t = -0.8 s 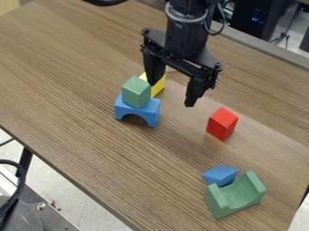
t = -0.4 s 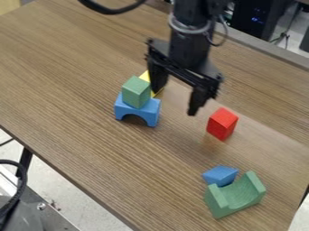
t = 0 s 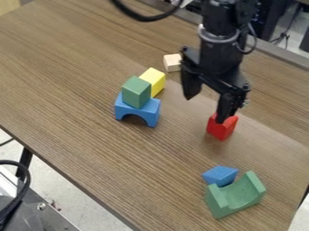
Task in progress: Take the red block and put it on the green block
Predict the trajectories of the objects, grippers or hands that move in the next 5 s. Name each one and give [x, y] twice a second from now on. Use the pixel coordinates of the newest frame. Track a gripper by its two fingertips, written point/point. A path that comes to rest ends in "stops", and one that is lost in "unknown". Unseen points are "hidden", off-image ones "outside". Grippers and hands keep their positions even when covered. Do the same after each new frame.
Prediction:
red cube block: [222, 124] [222, 124] [222, 124] [222, 124] [226, 126] [214, 95] [198, 71] [166, 63] [138, 59] [137, 63] [138, 75]
black robot gripper: [188, 99]/[220, 122] [198, 99]/[230, 120] [203, 102]/[235, 123] [204, 110]/[235, 130] [214, 118]/[236, 133] [202, 88]/[225, 102] [185, 65]/[211, 76] [152, 58]/[180, 65] [124, 55]/[153, 60] [122, 59]/[151, 63] [124, 71]/[152, 76]

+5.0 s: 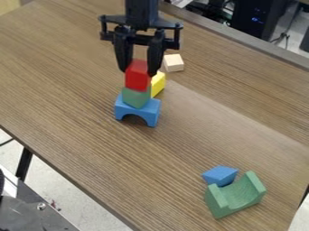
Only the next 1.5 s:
black robot gripper: [124, 71]/[152, 76] [122, 74]/[158, 81] [123, 71]/[164, 80] [129, 59]/[171, 70]

